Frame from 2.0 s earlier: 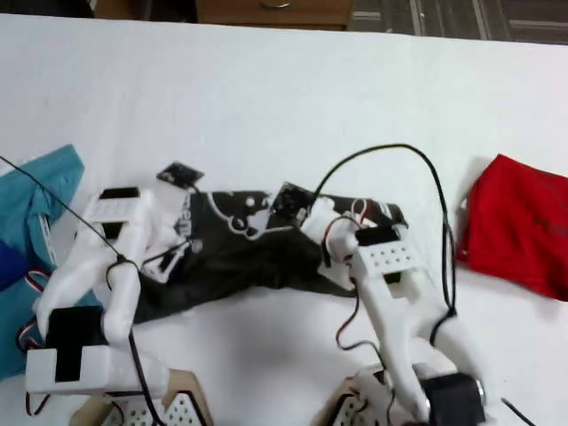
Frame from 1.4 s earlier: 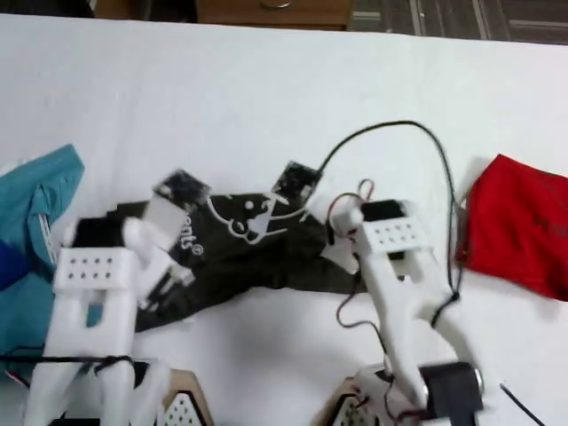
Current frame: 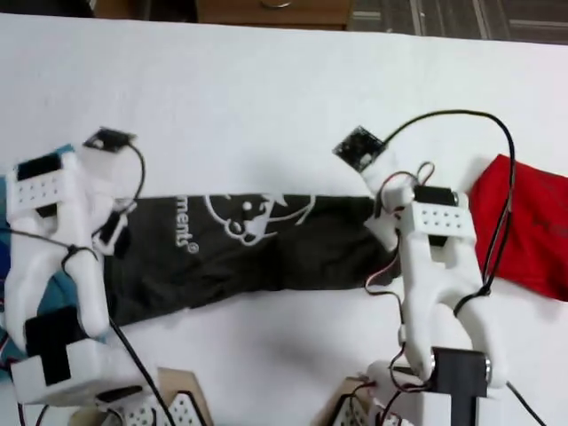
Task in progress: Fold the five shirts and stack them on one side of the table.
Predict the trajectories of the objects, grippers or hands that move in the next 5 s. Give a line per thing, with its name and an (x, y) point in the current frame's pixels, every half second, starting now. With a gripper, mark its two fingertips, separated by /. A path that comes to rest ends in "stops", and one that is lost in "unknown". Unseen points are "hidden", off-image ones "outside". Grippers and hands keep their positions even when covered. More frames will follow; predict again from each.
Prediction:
black printed shirt: (248, 251) (248, 251) (248, 251) (248, 251) (248, 251) (248, 251) (248, 251) (248, 242) (258, 235) (272, 232) (294, 232)
left gripper: (102, 257)/(91, 248) (99, 258)/(82, 248) (98, 249)/(80, 243) (97, 240)/(78, 238) (98, 236)/(82, 235) (100, 234)/(87, 232) (102, 232)/(91, 230) (113, 217)/(104, 214) (140, 200)/(131, 196) (183, 193)/(174, 188) (249, 210)/(242, 203)
right gripper: (404, 248)/(414, 242) (396, 263)/(406, 257) (396, 262)/(407, 257) (397, 261)/(407, 256) (394, 261)/(405, 256) (391, 262)/(402, 257) (388, 263)/(398, 257) (393, 257)/(403, 252) (430, 258)/(440, 253) (445, 268)/(455, 264) (474, 286)/(484, 285)

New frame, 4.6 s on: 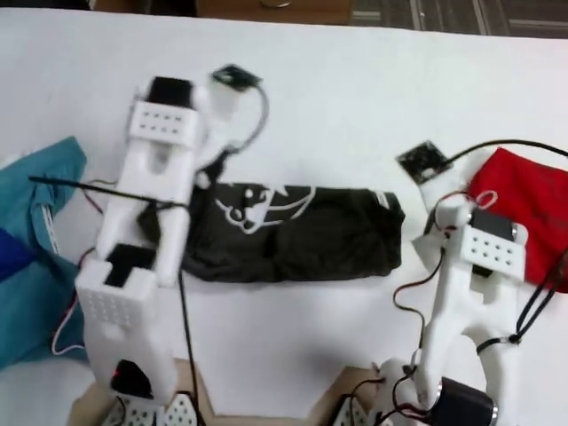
black printed shirt: (275, 232) (299, 232) (324, 233) (328, 233) stops
left gripper: (193, 193)/(184, 187) (263, 214)/(256, 207) (334, 235)/(329, 227) (352, 245)/(348, 231) (328, 232)/(322, 215) (300, 233)/(293, 214) (336, 243)/(333, 224) (342, 272)/(340, 251) (292, 227)/(284, 209) (287, 223)/(276, 201) (305, 243)/(294, 213)
right gripper: (446, 271)/(457, 267) (481, 290)/(491, 289) (515, 310)/(526, 311) (522, 314)/(532, 315) (511, 308)/(522, 308) (493, 298)/(503, 297) (516, 303)/(526, 304) stops

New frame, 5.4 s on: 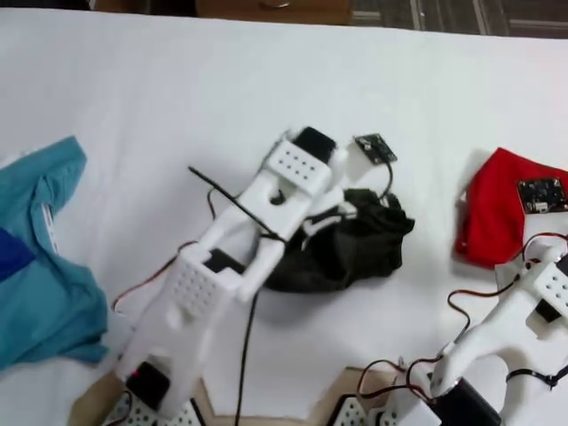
black printed shirt: (331, 238) (331, 242) (331, 243) (340, 254) (341, 259) stops
left gripper: (304, 247)/(291, 213) (335, 258)/(333, 238) (290, 213)/(282, 197) (322, 243)/(317, 227) (319, 245)/(314, 229) (334, 262)/(330, 245) (349, 279)/(345, 262) (342, 271)/(338, 252) (335, 263)/(330, 243) (371, 329)/(369, 310) (358, 282)/(354, 263)
right gripper: (517, 303)/(527, 304) (526, 308)/(537, 310) (529, 309)/(540, 311) (529, 309)/(540, 311) (529, 309)/(540, 311) (537, 310)/(547, 312) (544, 311)/(555, 313) stops

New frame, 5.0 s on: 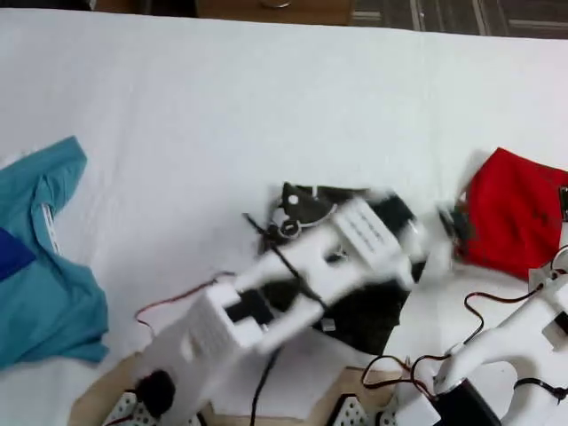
black printed shirt: (343, 262) (341, 261) (333, 250) (330, 249) (328, 250) (328, 250) (328, 250) (329, 248) (354, 225) stops
left gripper: (358, 282)/(354, 263) (309, 236)/(299, 220) (272, 203)/(264, 193) (266, 193)/(257, 184) (256, 174)/(247, 166) (204, 158)/(194, 152) (152, 154)/(142, 148) stops
right gripper: (544, 311)/(555, 313) (542, 310)/(553, 312) (525, 300)/(536, 302) (472, 276)/(482, 274) (420, 248)/(431, 243) (388, 234)/(405, 226) (379, 230)/(397, 221) (383, 223)/(394, 217) (409, 197)/(420, 193) (383, 203)/(401, 190) (358, 204)/(380, 180)

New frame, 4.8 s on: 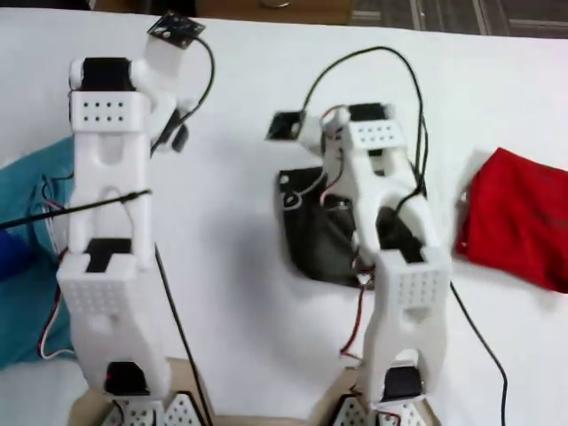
left gripper: (152, 156)/(142, 151) (152, 156)/(142, 151) (152, 157)/(142, 151) (152, 157)/(142, 152) (152, 157)/(142, 152) (152, 157)/(142, 152) (152, 157)/(142, 152) (151, 157)/(142, 152) (151, 157)/(141, 152) (142, 154)/(132, 148) (133, 150)/(122, 144)
right gripper: (351, 204)/(372, 178) (369, 205)/(391, 181) (356, 205)/(378, 181) (338, 202)/(358, 178) (323, 194)/(343, 171) (316, 186)/(335, 162) (339, 173)/(361, 148) (352, 181)/(372, 153) (366, 189)/(383, 159) (371, 195)/(388, 166) (372, 197)/(389, 173)

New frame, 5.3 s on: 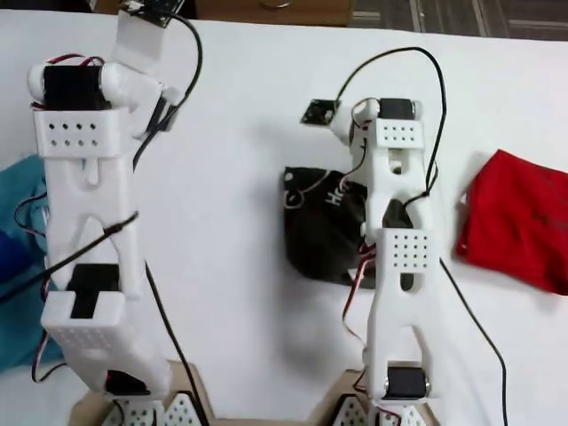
black printed shirt: (355, 228) (354, 227) (354, 227) (354, 227) (354, 227) (354, 229) (354, 233) (353, 238) (366, 230) (430, 218) (500, 224)
left gripper: (133, 150)/(122, 144) (133, 150)/(122, 144) (133, 150)/(122, 144) (133, 150)/(122, 144) (143, 152)/(132, 146) (150, 154)/(139, 147) (148, 154)/(137, 148) (146, 154)/(135, 148) (151, 167)/(141, 161) (154, 174)/(145, 168) (154, 174)/(145, 168)
right gripper: (375, 197)/(390, 176) (375, 174)/(396, 155) (369, 189)/(393, 170) (364, 205)/(390, 185) (365, 208)/(385, 192) (368, 206)/(382, 196) (370, 208)/(382, 200) (371, 210)/(382, 204) (393, 194)/(402, 188) (470, 187)/(480, 185) (552, 201)/(561, 203)

